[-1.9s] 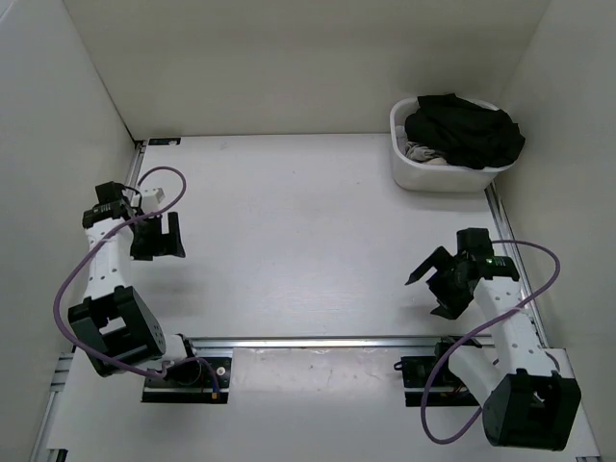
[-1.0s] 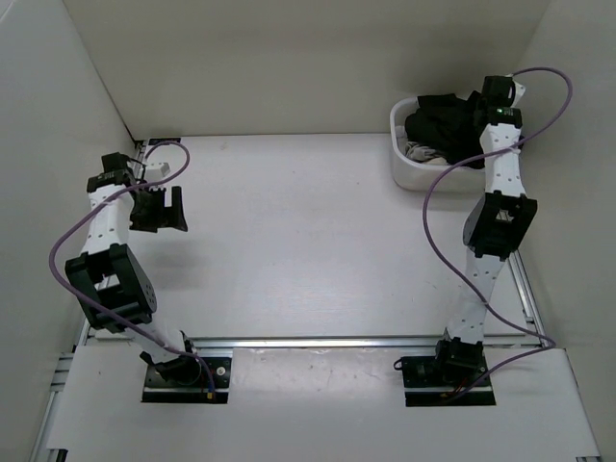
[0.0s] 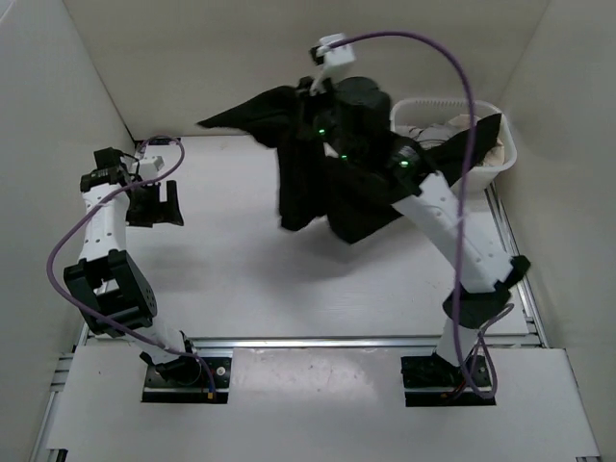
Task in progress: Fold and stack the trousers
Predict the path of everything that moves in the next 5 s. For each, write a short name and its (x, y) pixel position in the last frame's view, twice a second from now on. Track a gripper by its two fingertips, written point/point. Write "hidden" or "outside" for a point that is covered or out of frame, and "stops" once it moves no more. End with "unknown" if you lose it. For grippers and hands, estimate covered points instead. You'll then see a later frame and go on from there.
black trousers: (337, 168) (305, 214) (286, 239) (279, 246) (274, 253) (273, 260) (271, 264) (274, 255) (332, 216) stops
robot's left gripper: (154, 225)/(181, 222) (144, 219)/(173, 217) (205, 248)/(227, 253) (233, 274)/(251, 288) (300, 290)/(301, 318) (296, 228)/(304, 255) (261, 212)/(278, 228) (244, 215)/(244, 215) (212, 183)/(223, 187) (210, 246)/(232, 260) (223, 258)/(231, 265)
robot's right gripper: (286, 104)/(292, 102) (308, 194)/(341, 189) (362, 215)/(390, 225) (335, 218)/(338, 219) (276, 194)/(287, 191) (357, 184)/(386, 190) (311, 269)/(335, 270) (332, 246)/(332, 246) (337, 175)/(366, 175) (375, 231)/(408, 237) (355, 235)/(383, 236)

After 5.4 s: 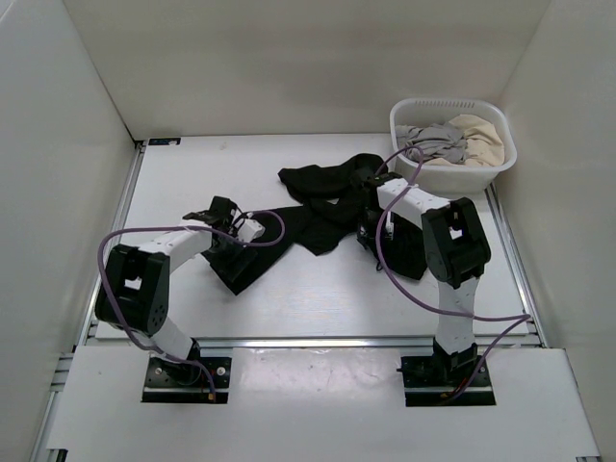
black trousers: (335, 217) (336, 214) (338, 217) (335, 219) (324, 225) (315, 232) (320, 233) (327, 233) (341, 225) (349, 207) (350, 200)
robot's left gripper: (217, 263)/(235, 279) (234, 275)/(248, 297) (228, 291)/(230, 293) (149, 193)/(149, 193) (146, 187)/(148, 188) (143, 217)/(170, 224) (153, 260)/(180, 263) (177, 249)/(177, 249) (202, 113)/(202, 113) (225, 71)/(225, 71) (216, 60)/(216, 60)
robot's right gripper: (367, 247)/(382, 248) (382, 243)/(382, 243) (405, 240)/(406, 240) (464, 202)/(465, 202) (461, 225)/(462, 225) (445, 225)/(454, 227) (463, 241)/(491, 255) (459, 262)/(483, 282) (435, 243)/(461, 258) (351, 230)/(380, 219) (362, 265)/(384, 260)

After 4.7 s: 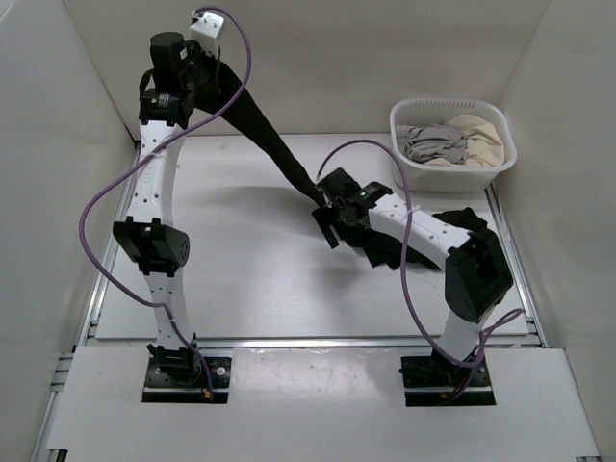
black trousers: (351, 200) (349, 200) (347, 198) (341, 202) (339, 228) (341, 234) (342, 234) (339, 236) (327, 245) stops
robot's left gripper: (221, 67)/(221, 67) (218, 60)/(218, 60) (220, 61)/(220, 61) (217, 61)/(217, 61) (208, 124)/(233, 139) (251, 216)/(269, 234) (262, 258)/(272, 268) (237, 240)/(237, 240) (171, 284)/(190, 295) (148, 236)/(175, 239) (174, 245)/(185, 244)
robot's right gripper: (336, 241)/(361, 227) (367, 265)/(389, 262) (377, 256)/(377, 256) (301, 224)/(301, 224) (259, 231)/(283, 217) (424, 219)/(453, 237) (451, 253)/(472, 279) (462, 265)/(462, 265) (475, 262)/(475, 262) (473, 263)/(473, 263) (469, 269)/(469, 269)

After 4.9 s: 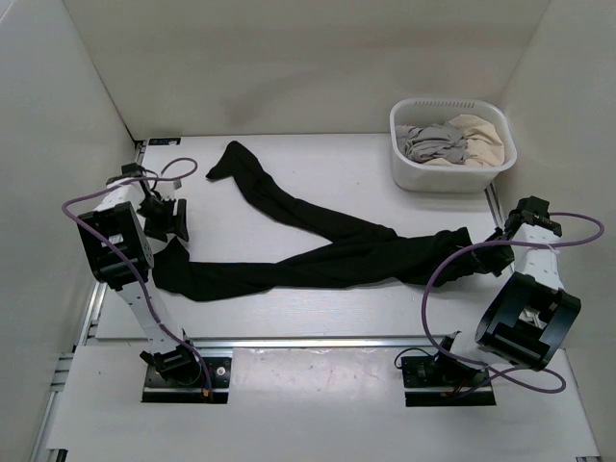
black trousers: (324, 245) (322, 238) (306, 240) (303, 241) (303, 240) (318, 240) (337, 243) (335, 241) (316, 228) (348, 224) (369, 223)
robot's left gripper: (168, 240)/(188, 239) (162, 200)/(162, 200) (136, 289)/(156, 290) (128, 244)/(153, 244) (148, 262)/(148, 262) (101, 184)/(101, 184) (132, 242)/(132, 242) (127, 234)/(127, 234) (92, 149)/(92, 149) (183, 80)/(183, 80) (237, 76)/(256, 92)
robot's right gripper: (469, 269)/(469, 269) (478, 254)/(478, 254) (477, 260)/(477, 260) (477, 260)/(477, 260) (484, 254)/(484, 254) (485, 259)/(486, 261) (475, 254)/(497, 277) (439, 229)/(464, 244) (453, 240)/(453, 240) (499, 235)/(499, 235) (508, 248)/(509, 249)

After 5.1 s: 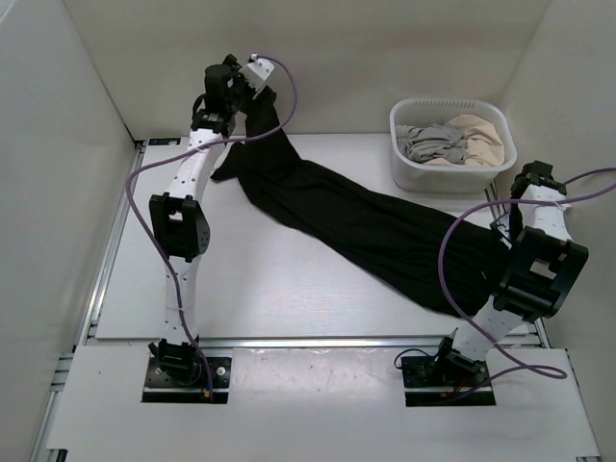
black trousers: (371, 223) (373, 226) (373, 226) (365, 234) (355, 244) (341, 258) (339, 259) (339, 259) (339, 259) (339, 259) (337, 264)
robot's left gripper: (233, 76)/(256, 96) (191, 157)/(214, 168) (218, 175)/(223, 177) (172, 219)/(172, 219) (139, 255)/(139, 255) (112, 285)/(137, 289) (147, 255)/(160, 257) (139, 242)/(158, 242) (192, 170)/(215, 184) (268, 175)/(285, 192) (244, 217)/(258, 231)
robot's right gripper: (501, 242)/(515, 255) (499, 234)/(526, 260) (452, 295)/(474, 323) (462, 312)/(462, 312) (481, 301)/(481, 301) (474, 306)/(488, 334) (468, 313)/(479, 335) (474, 310)/(487, 338) (480, 244)/(507, 270) (456, 237)/(485, 257) (456, 239)/(484, 259)

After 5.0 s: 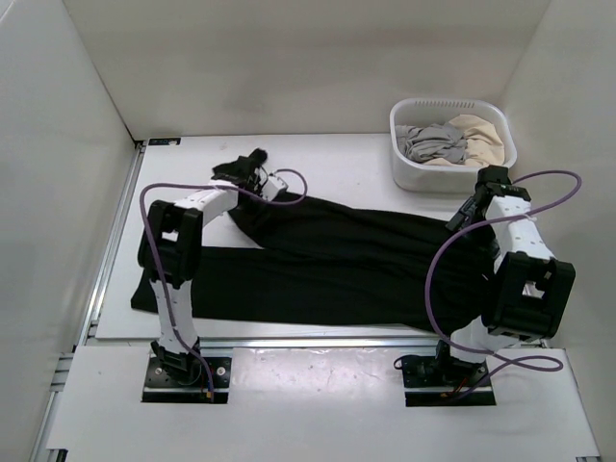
black trousers: (337, 264) (332, 265) (332, 265) (332, 264) (332, 263) (331, 261) (326, 257) (323, 280) (322, 283) stops
robot's left gripper: (244, 217)/(258, 231) (225, 163)/(247, 177) (229, 179)/(250, 188) (235, 176)/(242, 179) (233, 173)/(233, 173) (230, 165)/(230, 165) (212, 163)/(212, 163) (186, 234)/(186, 234) (191, 263)/(191, 263) (181, 251)/(181, 251) (170, 283)/(181, 285)
robot's right gripper: (456, 239)/(484, 259) (459, 232)/(483, 252) (466, 234)/(482, 249) (470, 240)/(480, 249) (474, 217)/(493, 237) (464, 235)/(475, 248) (475, 238)/(475, 238) (462, 272)/(469, 282) (467, 252)/(482, 274) (478, 277)/(478, 277) (481, 284)/(481, 284)

